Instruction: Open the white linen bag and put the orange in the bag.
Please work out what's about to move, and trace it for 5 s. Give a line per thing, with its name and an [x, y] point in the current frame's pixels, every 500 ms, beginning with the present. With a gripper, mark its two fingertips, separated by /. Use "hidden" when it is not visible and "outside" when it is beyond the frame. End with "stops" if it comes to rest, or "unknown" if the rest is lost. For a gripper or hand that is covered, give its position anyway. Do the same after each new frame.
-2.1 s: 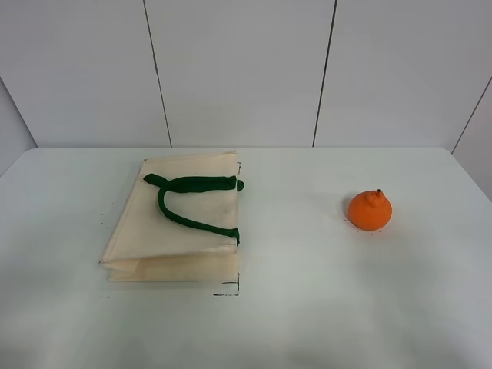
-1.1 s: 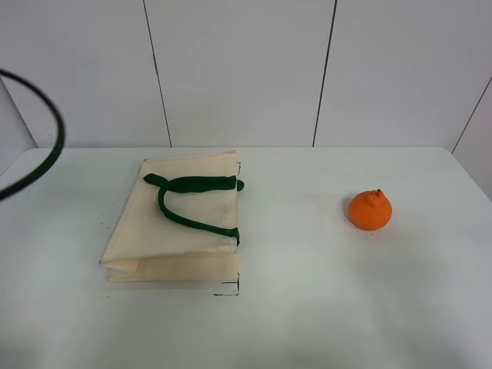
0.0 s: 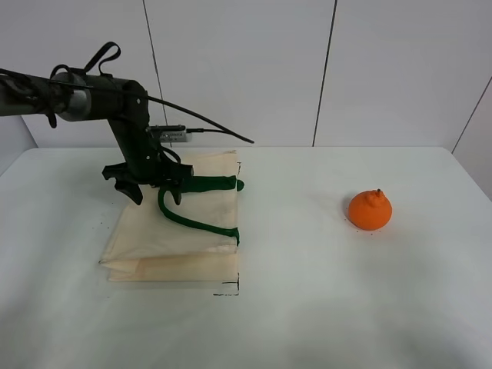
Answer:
white linen bag with green handles: [180, 219] [180, 219] [180, 219] [179, 217] [176, 209] [172, 197] [177, 194] stops
orange: [370, 211] [370, 211] [370, 211] [370, 211] [370, 211] [370, 211] [370, 211] [370, 211] [371, 210] [373, 205] [326, 155]
left gripper: [139, 204]/[178, 204] [149, 211]/[185, 210] [164, 218]/[168, 217] [160, 175]/[165, 174] [145, 100]/[151, 100] [125, 50]/[133, 51] [125, 45]/[133, 46] [125, 45]/[133, 46] [125, 45]/[133, 46] [125, 45]/[133, 46] [123, 41]/[131, 42]
right gripper: outside outside outside outside outside outside [415, 209]/[458, 213] [359, 193]/[405, 184] [351, 211]/[392, 201] [363, 206]/[383, 197] [323, 155]/[331, 147]

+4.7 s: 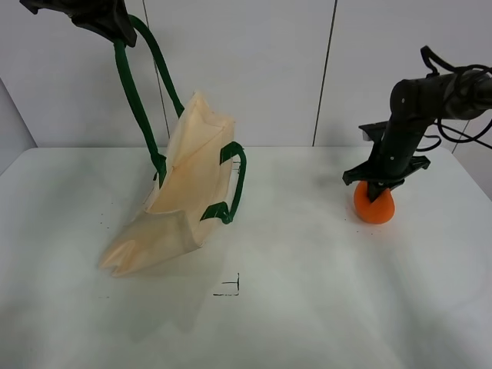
orange: [374, 202] [299, 128] [214, 118] [194, 164] [188, 165] [177, 196] [175, 202] stops
left gripper: [125, 45]/[133, 46] [121, 39]/[129, 40] [118, 35]/[127, 36] stops
right gripper: [371, 201]/[377, 194] [296, 129]/[304, 121] [211, 119]/[220, 111] [191, 164]/[199, 155] [168, 163]/[209, 158] [211, 184]/[252, 170] [262, 175]/[303, 160] [333, 160]/[375, 152] [377, 168]/[426, 162] [417, 212]/[468, 206] [474, 292]/[490, 290]

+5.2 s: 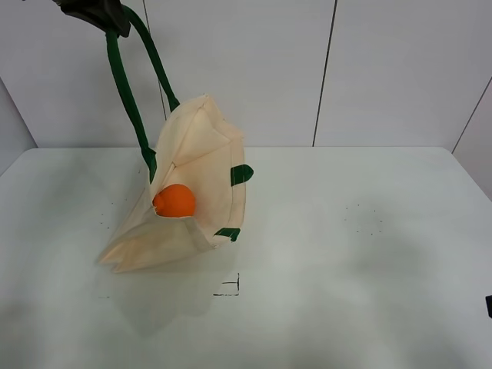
white linen bag with green handles: [185, 193] [191, 203] [190, 215] stops
left gripper: [118, 35]/[127, 36] [123, 55]/[131, 57] [158, 141]/[165, 141] [139, 178]/[175, 182] [89, 177]/[130, 178] [56, 186]/[99, 180] [7, 201]/[63, 194] outside outside outside outside

